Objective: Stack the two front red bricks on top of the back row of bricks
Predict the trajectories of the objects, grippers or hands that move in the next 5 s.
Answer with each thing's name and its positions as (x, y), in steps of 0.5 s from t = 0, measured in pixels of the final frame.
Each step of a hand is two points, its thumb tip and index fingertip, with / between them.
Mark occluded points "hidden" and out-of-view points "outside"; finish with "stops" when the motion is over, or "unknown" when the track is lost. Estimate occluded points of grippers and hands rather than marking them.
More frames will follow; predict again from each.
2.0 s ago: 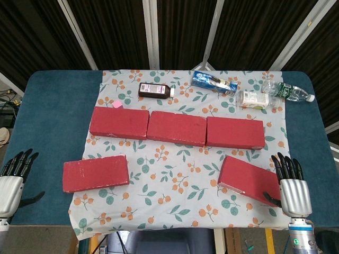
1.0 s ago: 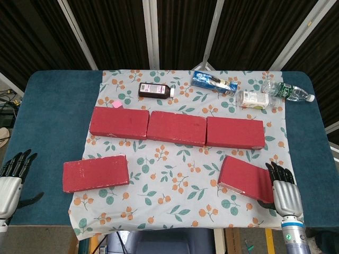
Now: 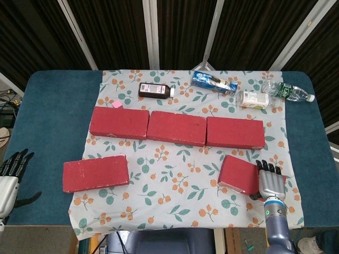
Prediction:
red brick: (253, 180) (253, 180) (253, 181) (254, 177) (247, 155) (225, 132) (213, 125) (205, 126) stops
right robot hand: (251, 196)/(257, 161) (249, 197)/(256, 162) (247, 196)/(253, 162) (248, 194)/(254, 160) (243, 175)/(247, 138) (224, 150)/(222, 114) (211, 141)/(211, 106) (204, 141)/(203, 108) stops

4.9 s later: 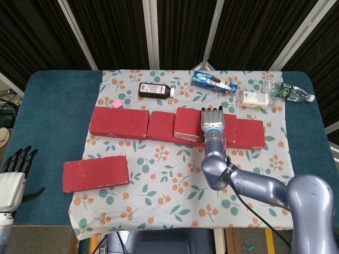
left robot hand: (45, 188)/(37, 150) (44, 188)/(37, 150) (44, 188)/(37, 150) (43, 188)/(37, 150) (43, 188)/(37, 150) (43, 187)/(35, 149) (43, 185)/(33, 148) (51, 185)/(42, 149) (64, 190)/(58, 153) (70, 194)/(64, 156) (70, 194)/(71, 153)
right robot hand: (204, 141)/(203, 108) (204, 141)/(203, 108) (204, 141)/(203, 108) (204, 141)/(203, 108) (202, 141)/(202, 107) (199, 141)/(198, 107) (202, 147)/(199, 110) (221, 167)/(219, 127) (245, 188)/(249, 150) (255, 195)/(261, 158) (258, 195)/(266, 158)

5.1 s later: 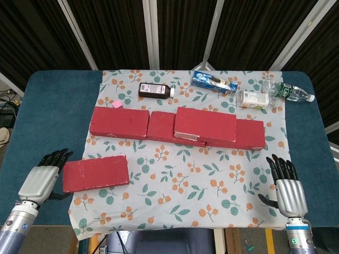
red brick: (96, 174) (96, 174) (96, 174) (96, 174) (96, 174) (96, 174) (96, 174) (94, 169) (94, 153) (110, 128) (127, 118)
left robot hand: (70, 193)/(73, 152) (77, 192)/(83, 153) (87, 190)/(92, 153) (91, 192)/(96, 156) (92, 192)/(97, 156) (93, 192)/(97, 157) (92, 190)/(96, 156) (90, 186)/(95, 152) (89, 170)/(98, 135) (104, 144)/(116, 110) (120, 132)/(131, 100)
right robot hand: (259, 195)/(267, 158) (256, 196)/(263, 159) (256, 196)/(263, 159) (257, 196)/(264, 158) (256, 196)/(263, 159) (256, 195)/(263, 158) (257, 195)/(265, 158) (257, 195)/(265, 158) (259, 194)/(267, 157) (261, 192)/(271, 156) (264, 190)/(274, 155)

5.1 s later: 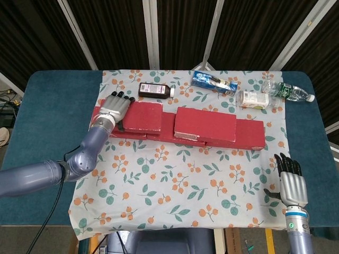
red brick: (130, 117) (135, 113) (138, 117) (141, 118) (144, 119) stops
left robot hand: (123, 131)/(133, 99) (128, 126)/(138, 96) (131, 129)/(141, 99) (134, 130)/(145, 100) (137, 130)/(147, 101) (139, 131)/(149, 102) stops

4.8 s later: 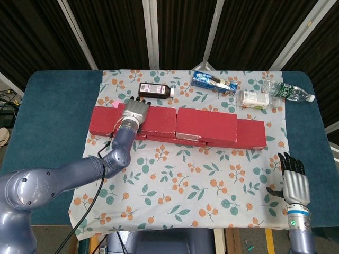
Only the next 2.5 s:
left robot hand: (139, 132)/(149, 102) (139, 132)/(149, 102) (140, 131)/(150, 100) (135, 129)/(146, 95) (105, 142)/(118, 105) (84, 152)/(99, 113)
right robot hand: (267, 188)/(279, 154) (267, 188)/(279, 154) (267, 188)/(279, 154) (266, 188)/(277, 154) (264, 187)/(273, 152) (262, 186)/(271, 151)

